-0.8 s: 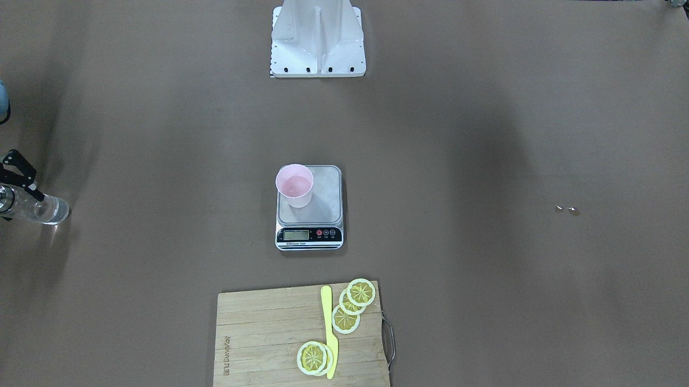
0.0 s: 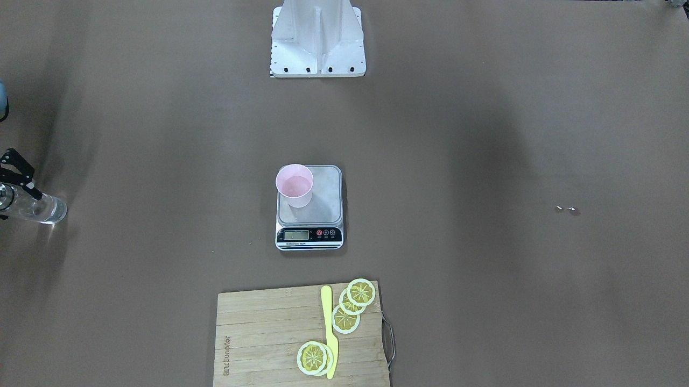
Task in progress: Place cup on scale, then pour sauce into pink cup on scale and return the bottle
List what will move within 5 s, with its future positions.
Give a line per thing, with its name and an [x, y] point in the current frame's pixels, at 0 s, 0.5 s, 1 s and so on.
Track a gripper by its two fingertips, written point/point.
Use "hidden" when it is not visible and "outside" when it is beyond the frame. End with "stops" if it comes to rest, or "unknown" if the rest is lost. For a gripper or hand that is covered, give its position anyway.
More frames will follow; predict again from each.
robot's right gripper: [39, 199]/[8, 217] [40, 196]/[4, 217] [43, 190]/[3, 214] [46, 176]/[8, 199] [46, 169]/[11, 192] [41, 167]/[5, 191] [36, 167]/[0, 190] [36, 158]/[2, 181] [30, 150]/outside [22, 141]/outside [6, 138]/outside

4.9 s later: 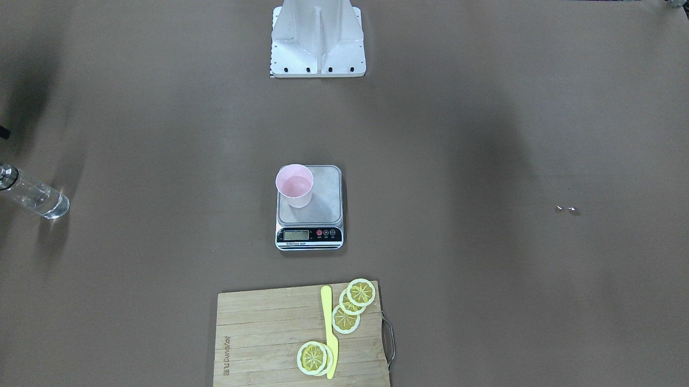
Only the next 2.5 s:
robot's right gripper: [8, 137]/outside outside outside outside outside outside

